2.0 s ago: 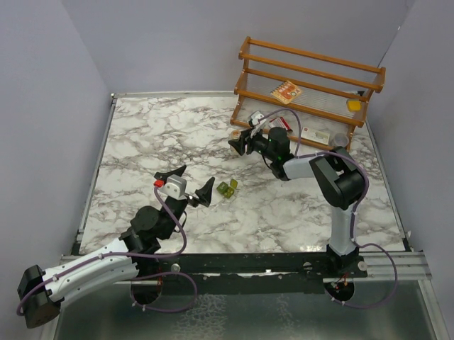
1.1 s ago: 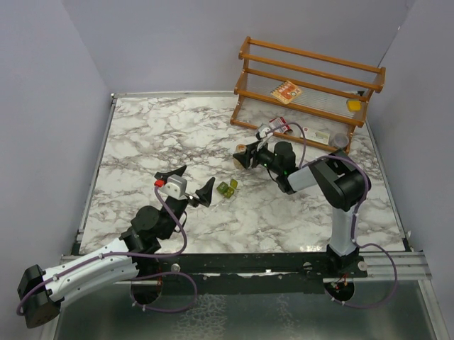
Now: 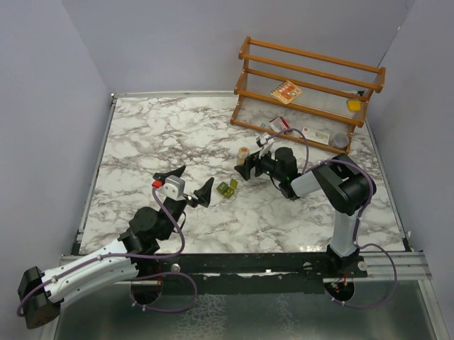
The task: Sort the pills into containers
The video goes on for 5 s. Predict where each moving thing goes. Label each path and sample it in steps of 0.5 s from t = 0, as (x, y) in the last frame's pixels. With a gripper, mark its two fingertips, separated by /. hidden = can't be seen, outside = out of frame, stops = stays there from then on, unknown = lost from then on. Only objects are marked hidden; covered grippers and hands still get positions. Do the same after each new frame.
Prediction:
green pill organizer: (227, 188) (227, 188) (227, 188) (227, 188) (227, 188) (227, 187) (228, 185) (229, 183) (234, 180) (241, 181) (244, 186)
robot's left gripper: (188, 167)/(213, 178) (187, 167)/(213, 178) (189, 170)/(214, 179) (184, 178)/(208, 183) (188, 177)/(210, 183) (189, 177)/(211, 183) (189, 178)/(211, 184) (191, 178)/(213, 185) (199, 177)/(218, 188) (214, 172)/(230, 187) (227, 171)/(238, 182)
robot's right gripper: (235, 167)/(248, 156) (244, 175)/(259, 164) (253, 173)/(255, 172) (234, 189)/(241, 183) (231, 186)/(236, 181) (232, 183)/(235, 180) (232, 183)/(232, 183) (232, 179)/(232, 179) (240, 173)/(240, 173) (248, 174)/(248, 174) (252, 179)/(252, 179)

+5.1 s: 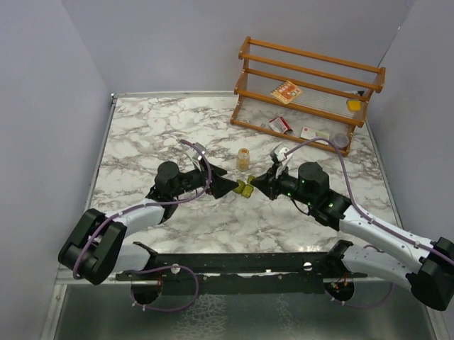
robot's left gripper: (228, 172)/(239, 183) (234, 176)/(241, 187) (236, 180)/(241, 189) (239, 183)/(241, 188) (239, 184)/(240, 188) (238, 181)/(240, 186) stops
robot's right gripper: (252, 180)/(252, 180) (251, 183)/(251, 183) (250, 181)/(250, 181) (249, 178)/(249, 178) (249, 177)/(249, 177) (249, 176)/(249, 176) (249, 176)/(249, 176) (249, 176)/(249, 176) (249, 176)/(249, 176) (245, 176)/(247, 174) (242, 177)/(249, 167)

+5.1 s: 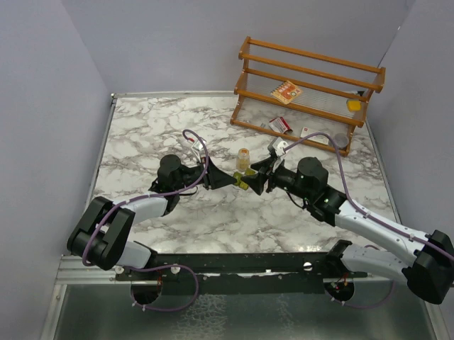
green pill organizer: (243, 180) (243, 179) (242, 178) (241, 177) (240, 176) (240, 176) (239, 175) (239, 174) (239, 173) stops
robot's left gripper: (235, 179)/(237, 179) (235, 179)/(237, 179) (235, 177)/(236, 178) (234, 176)/(236, 176) (234, 174)/(235, 175) (233, 173)/(235, 174) (233, 172)/(235, 172) (233, 171)/(235, 171) (233, 168)/(234, 168) (232, 169)/(233, 169) (229, 166)/(230, 166)
robot's right gripper: (242, 176)/(250, 166) (256, 152)/(267, 149) (255, 154)/(265, 155) (250, 167)/(260, 168) (247, 166)/(257, 167) (242, 170)/(251, 170) (240, 171)/(247, 170) (239, 173)/(247, 171) (242, 174)/(254, 170) (255, 165)/(265, 166) (250, 166)/(256, 170)

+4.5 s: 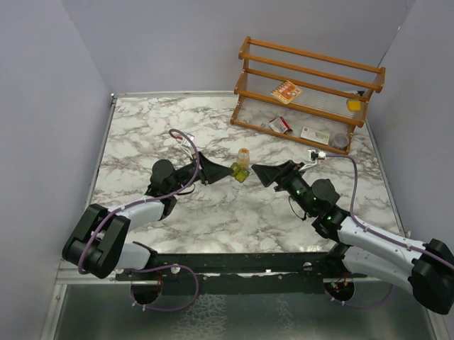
green pill organizer: (240, 172) (238, 170) (236, 169) (236, 169) (236, 169) (235, 168) (234, 166) (232, 168) (230, 170) (228, 180) (226, 195)
robot's left gripper: (232, 169)/(233, 169) (229, 166)/(230, 166) (229, 166)/(230, 166) (229, 165)/(230, 166) (228, 165)/(229, 165) (228, 165)/(229, 165) (227, 163)/(228, 163) (226, 166)/(228, 166) (212, 173)/(220, 173) (195, 169)/(210, 171) (194, 171)/(209, 173)
robot's right gripper: (255, 165)/(265, 166) (250, 166)/(257, 170) (246, 167)/(250, 168) (241, 169)/(245, 169) (238, 172)/(241, 172) (238, 172)/(239, 172) (237, 169)/(237, 169) (237, 171)/(238, 171) (237, 173)/(238, 173) (233, 188)/(234, 188) (230, 199)/(232, 199)

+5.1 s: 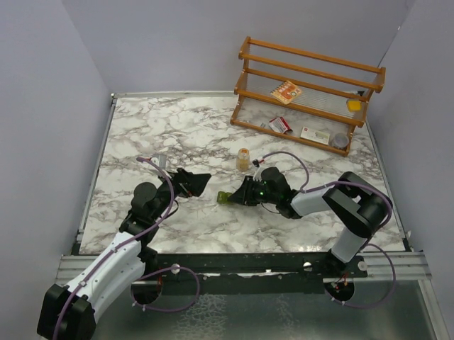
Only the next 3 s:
robot's right gripper: (229, 199)/(231, 199) (227, 198)/(231, 198) (227, 196)/(233, 196) (230, 187)/(236, 186) (257, 160)/(269, 159) (298, 151)/(321, 159) (309, 151)/(332, 161)

